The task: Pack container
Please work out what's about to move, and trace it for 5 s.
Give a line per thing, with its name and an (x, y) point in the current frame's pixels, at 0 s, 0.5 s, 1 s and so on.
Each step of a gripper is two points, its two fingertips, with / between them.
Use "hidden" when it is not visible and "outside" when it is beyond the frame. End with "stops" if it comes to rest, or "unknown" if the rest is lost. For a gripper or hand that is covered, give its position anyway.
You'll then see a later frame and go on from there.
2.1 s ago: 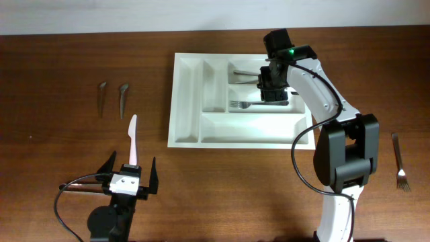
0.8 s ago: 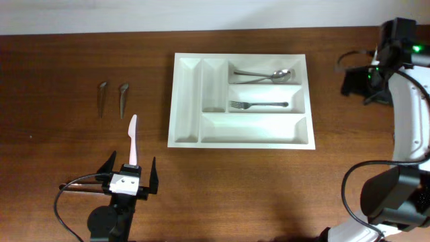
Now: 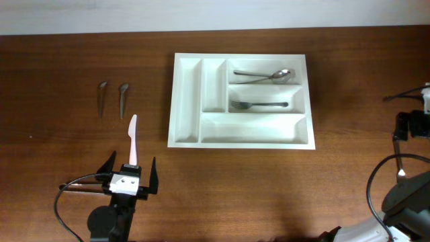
metal fork: (400, 163) (400, 163) (400, 163) (400, 163) (400, 163) (400, 163) (400, 162) (399, 160) (400, 125) (368, 85) (314, 56)
robot's right gripper: (396, 139)/outside (395, 146)/(428, 146) (388, 154)/(418, 155) (385, 167)/(414, 170) (386, 165)/(417, 167) (386, 165)/(416, 167) (392, 163)/(405, 163) (396, 160)/(396, 160) (402, 131)/(402, 131) (369, 61)/(370, 61) (312, 53)/(312, 53)

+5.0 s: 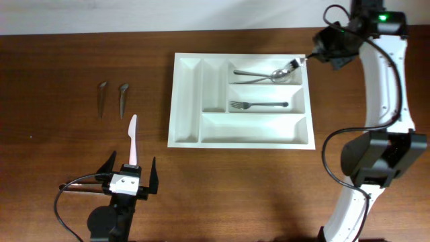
metal fork: (314, 56) (275, 61) (261, 75) (265, 94) (267, 100) stops
robot's right gripper: (312, 53)/(312, 53) (277, 60)/(277, 61) (264, 74)/(264, 75) (271, 84)/(272, 86) (280, 79)/(283, 94) (325, 57)/(352, 75) (346, 79)/(385, 73) (370, 109)/(410, 110) (385, 128)/(421, 131) (402, 121)/outside (401, 120)/outside

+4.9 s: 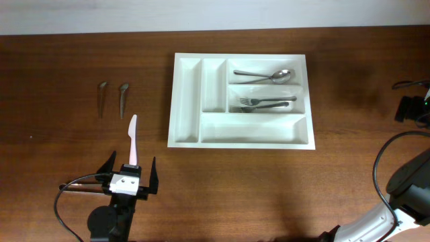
robot's left gripper: (117, 152)/(154, 158) (118, 151)/(155, 158) (87, 125)/(128, 128) (86, 149)/(114, 124) (87, 194)/(87, 156) (91, 180)/(85, 144) (96, 197)/(98, 169) (80, 199)/(89, 169) (78, 206)/(87, 171) (81, 203)/(91, 170) (90, 205)/(98, 173)

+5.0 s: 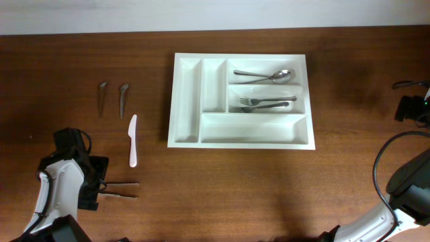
metal tongs: (99, 188) (99, 188) (99, 188) (99, 188) (99, 188) (99, 188) (99, 188) (99, 188) (99, 182) (93, 172) (114, 115)
robot's left gripper: (90, 205)/(98, 173) (96, 213)/(103, 181) (93, 213)/(100, 181) (92, 208)/(99, 176) (93, 206)/(100, 175) (94, 201)/(100, 176) (97, 201)/(101, 175) (103, 198)/(106, 176) (105, 192)/(107, 182) (102, 184)/(103, 181) (110, 115)/(112, 113)

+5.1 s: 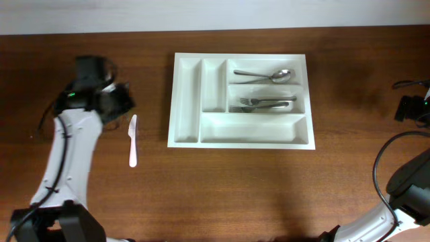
metal tongs: (120, 101) (212, 87) (220, 90) (241, 99) (252, 111) (252, 118) (250, 123) (247, 128) (247, 132) stops
robot's left gripper: (126, 101)/(128, 100) (210, 94)/(214, 95) (218, 97)/(221, 98) (246, 101)/(248, 103) (251, 114)/(252, 116) (255, 118)/(255, 122) (252, 129)/(252, 133) (250, 124)/(253, 142) (253, 100)/(259, 130) (237, 71)/(251, 104) (131, 47)/(167, 54)

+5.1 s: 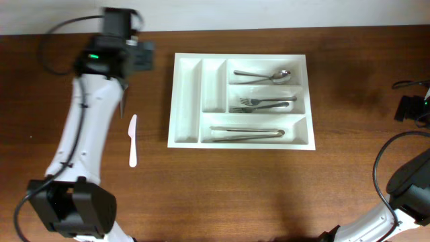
robot's left gripper: (107, 49)/(144, 52) (88, 89)/(121, 84) (92, 95)/(123, 90) (80, 93)/(111, 86) (81, 98)/(111, 94) (85, 98)/(114, 94) (86, 100)/(115, 96) (87, 100)/(116, 96) (91, 100)/(115, 96) (98, 99)/(111, 96) (102, 97)/(107, 96)

